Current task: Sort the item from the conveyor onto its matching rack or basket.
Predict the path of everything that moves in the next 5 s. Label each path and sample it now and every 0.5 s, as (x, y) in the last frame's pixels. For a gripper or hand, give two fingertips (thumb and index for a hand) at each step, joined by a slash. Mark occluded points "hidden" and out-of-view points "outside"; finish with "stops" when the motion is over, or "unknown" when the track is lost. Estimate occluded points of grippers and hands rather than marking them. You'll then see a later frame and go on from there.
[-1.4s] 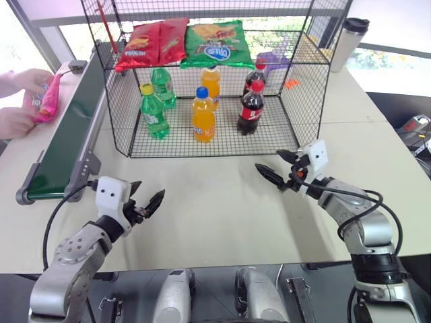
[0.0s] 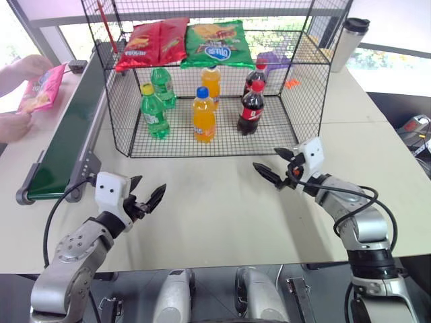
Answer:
pink chip bag: (42, 90) (65, 66) (90, 72) (77, 91) (66, 114) (59, 137) (52, 140) (24, 126) (58, 118) (132, 101) (178, 93)
left gripper: (142, 176)/(166, 184) (140, 173)/(165, 181) (121, 165)/(144, 171) (28, 143)/(46, 141) (10, 144)/(26, 139) (31, 142)/(43, 139) (29, 141)/(45, 143) outside (44, 112)/(50, 118) (108, 98)/(114, 103) (135, 89)/(143, 97)
right gripper: (273, 149)/(253, 163) (270, 148)/(250, 161) (264, 146)/(245, 162) (226, 134)/(213, 158) (221, 132)/(208, 158) (226, 131)/(213, 156) (231, 131)/(216, 155) (239, 110)/(225, 131) (248, 101)/(238, 120) (246, 96)/(239, 120) (242, 94)/(237, 114)
hand on the left: (31, 115)/(32, 123) (46, 83)/(49, 89) (53, 63)/(55, 69) outside outside outside outside outside outside outside outside
hand on the right: (46, 73)/(53, 67) (65, 48)/(72, 43) (86, 36)/(92, 28) outside outside outside outside outside outside outside outside

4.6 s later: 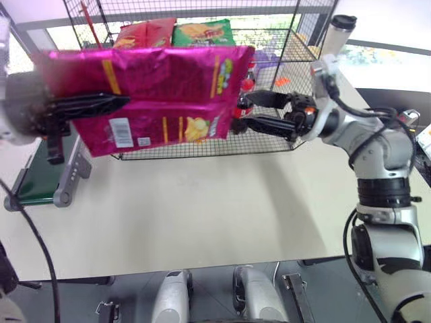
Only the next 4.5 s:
pink chip bag: (148, 98) (183, 92) (211, 86) (266, 71) (325, 19) (271, 31) (273, 36) (271, 36) (270, 38) (271, 41)
left gripper: (124, 95)/(131, 100) (134, 88)/(143, 97) (133, 81)/(144, 96) (129, 81)/(141, 99) (160, 88)/(176, 100) (152, 94)/(170, 105) (154, 96)/(172, 105) (154, 96)/(173, 106) (155, 100)/(174, 109) (154, 105)/(173, 115)
right gripper: (244, 96)/(238, 120) (243, 94)/(238, 112) (251, 91)/(246, 103) (286, 77)/(279, 83) (342, 18)/(336, 26) (280, 29)/(277, 38) (279, 30)/(277, 42) (285, 25)/(275, 46) (280, 28)/(272, 52) (270, 35)/(268, 60)

